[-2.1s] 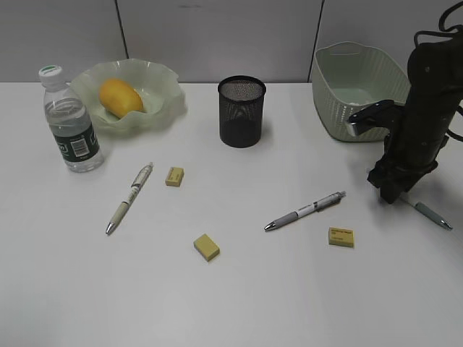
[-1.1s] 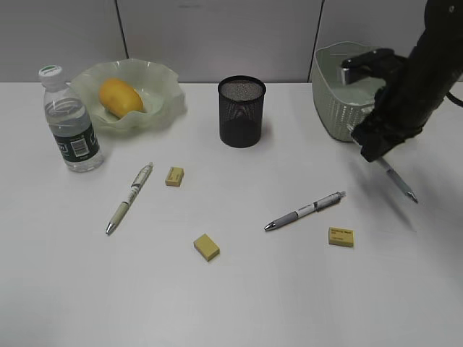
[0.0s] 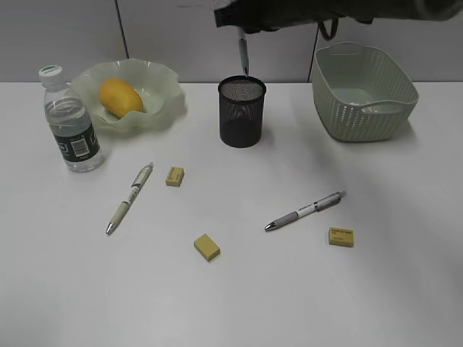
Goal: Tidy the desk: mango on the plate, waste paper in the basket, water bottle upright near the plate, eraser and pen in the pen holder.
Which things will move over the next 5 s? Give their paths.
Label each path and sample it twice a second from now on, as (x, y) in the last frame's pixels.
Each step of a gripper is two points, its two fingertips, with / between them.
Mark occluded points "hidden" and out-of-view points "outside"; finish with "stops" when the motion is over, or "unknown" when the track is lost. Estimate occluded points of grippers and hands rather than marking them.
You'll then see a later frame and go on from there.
pen with blue-green grip: (241, 30) (240, 58) (239, 86) (240, 100) stops
robot's left gripper: outside outside outside outside outside outside outside outside outside outside outside/(29, 151)
robot's right gripper: (235, 16)/(243, 14) (233, 59)/(240, 57) (222, 74)/(246, 67) (237, 108)/(259, 99) (308, 142)/(332, 128) (343, 126)/(373, 113) (443, 237)/outside outside outside stops

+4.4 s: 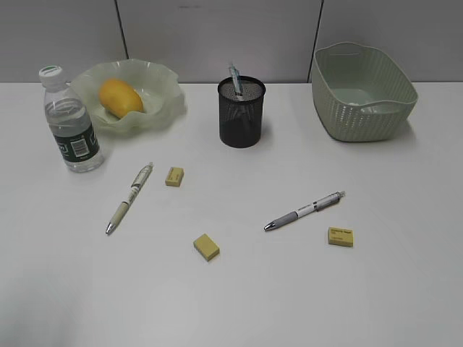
pen with beige grip: (130, 198) (130, 198) (130, 198) (130, 198) (130, 198) (128, 198) (124, 198) (147, 121) (186, 37) (227, 21) (240, 56)
robot's left gripper: outside outside/(11, 157) (53, 152)/(84, 157) (105, 173)/(131, 179) (122, 184)/(145, 190) (123, 192)/(136, 196) (125, 192)/(131, 194) (131, 126)/(137, 128) (188, 21)/(194, 20) (231, 17)/(237, 16) (239, 56)/(244, 56)

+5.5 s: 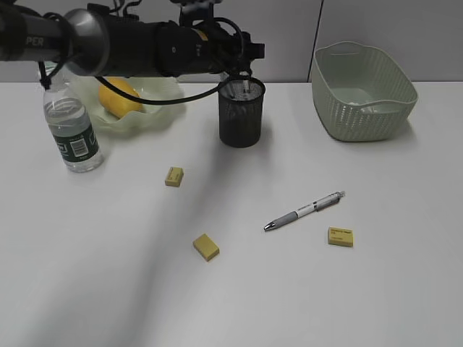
pen with beige grip: (245, 87) (245, 93) (245, 98) stops
robot's left gripper: (230, 51)/(254, 50) (217, 23)/(244, 26) (148, 81)/(176, 91) (106, 79)/(136, 90) outside/(30, 201) outside outside stops
robot's right gripper: outside outside outside outside outside outside outside outside outside (354, 169)/(400, 181) (309, 184)/(338, 211)

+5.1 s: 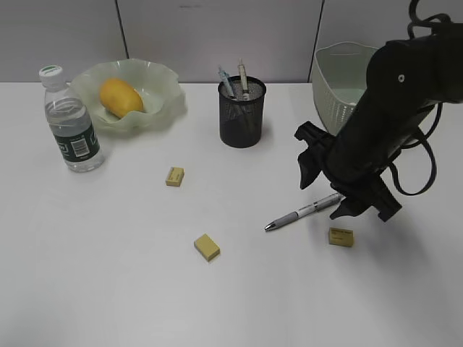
pen with grey grip: (305, 211) (305, 211) (304, 211) (303, 208) (295, 170) (273, 73) (255, 3) (254, 37) (252, 72) (251, 100) (251, 100)
robot's right gripper: (307, 185)/(334, 212) (294, 194)/(314, 218) (295, 203)/(308, 219) (297, 209)/(304, 215) (289, 178)/(296, 184) (268, 80)/(276, 83) outside (244, 54)/(251, 54) (239, 73)/(262, 72) (268, 63)/(297, 59) (323, 129)/(352, 116)

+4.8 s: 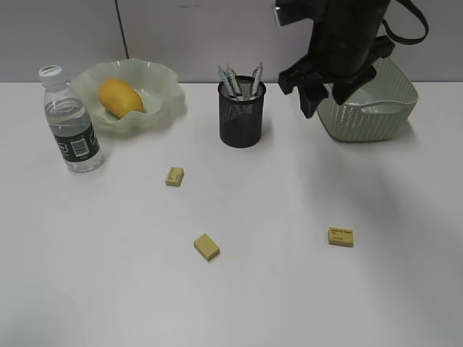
robot's left gripper: outside outside outside outside outside outside (82, 129)/(117, 144) (148, 128)/(178, 139) (143, 159)/(175, 169) (160, 170)/(186, 176) (165, 173)/(179, 176)
robot's right gripper: (306, 110)/(334, 99) (325, 122)/(356, 110) (422, 173)/(459, 156) outside outside stops

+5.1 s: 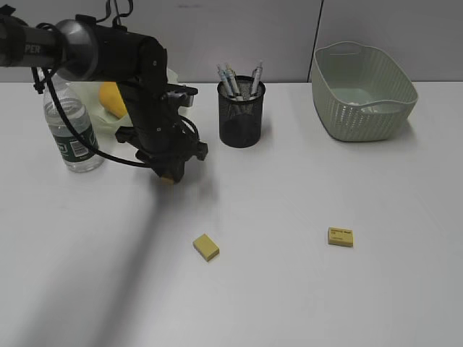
yellow eraser: (169, 176) (169, 177) (189, 90) (215, 55) (235, 76) (237, 117) (234, 132) stops
robot's left gripper: (165, 173)/(178, 176) (165, 175)/(176, 177) (178, 92)/(190, 93) (215, 40)/(226, 38) (233, 72)/(244, 69) (227, 76)/(256, 70) (188, 64)/(218, 68) (166, 103)/(191, 110) (115, 154)/(143, 165) (51, 220)/(80, 232) outside

